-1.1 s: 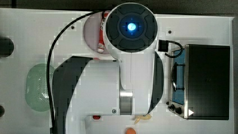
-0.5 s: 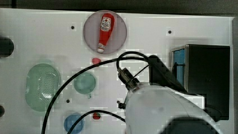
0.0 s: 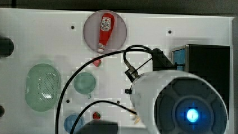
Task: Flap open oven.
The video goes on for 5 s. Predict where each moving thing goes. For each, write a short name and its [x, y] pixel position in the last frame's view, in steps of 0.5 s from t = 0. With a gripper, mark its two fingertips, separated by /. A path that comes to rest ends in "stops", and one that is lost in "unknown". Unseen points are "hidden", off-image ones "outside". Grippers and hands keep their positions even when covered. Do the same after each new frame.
blue oven door with black handle: [178, 77] [178, 77] [178, 77] [178, 77] [178, 77] [178, 77] [178, 77] [172, 76] [162, 76] [158, 76] [158, 76]
gripper: [143, 91]/[138, 83] [160, 92]/[154, 87] [193, 89]/[186, 86] [195, 80]/[188, 79] [185, 81]/[178, 80] [185, 80]/[179, 79] [184, 79]/[177, 80] [171, 77]/[165, 77] [152, 77]/[147, 77] [144, 80]/[141, 81] [145, 78]/[141, 79]

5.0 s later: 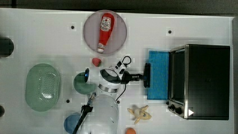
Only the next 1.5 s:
gripper: [145, 79]/[141, 79] [138, 72]/[133, 71] [130, 58]/[126, 52] [142, 71]/[138, 63]

